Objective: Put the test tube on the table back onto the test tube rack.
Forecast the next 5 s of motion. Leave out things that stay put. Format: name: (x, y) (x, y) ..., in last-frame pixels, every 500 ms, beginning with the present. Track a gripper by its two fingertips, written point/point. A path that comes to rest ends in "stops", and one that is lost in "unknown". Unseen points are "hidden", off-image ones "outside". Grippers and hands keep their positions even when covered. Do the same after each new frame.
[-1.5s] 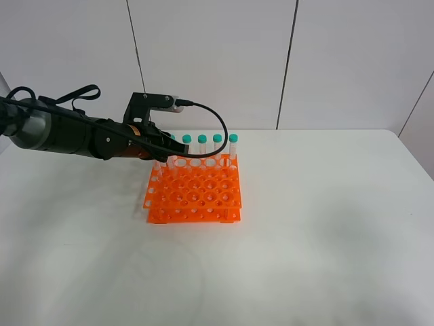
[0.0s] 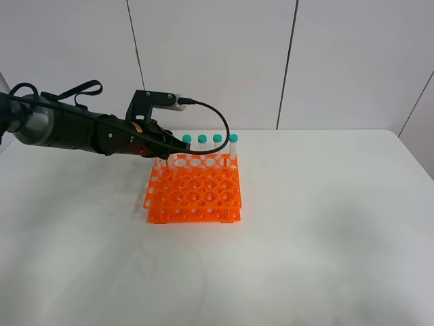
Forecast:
black robot gripper: (170, 146)/(168, 140) (170, 146)/(168, 140) (170, 146)/(168, 140) (171, 153)/(170, 146) (172, 153)/(170, 147) (174, 156)/(173, 141) (162, 142)/(160, 127) (148, 128)/(147, 112) (116, 117)/(119, 101) (82, 117)/(86, 102) (63, 120)/(68, 105)

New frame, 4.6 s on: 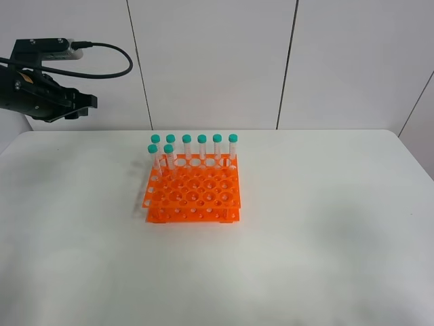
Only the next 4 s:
black robot gripper: (78, 117)/(83, 103) (61, 121)/(66, 105) (8, 145)/(17, 130) outside outside outside outside outside outside

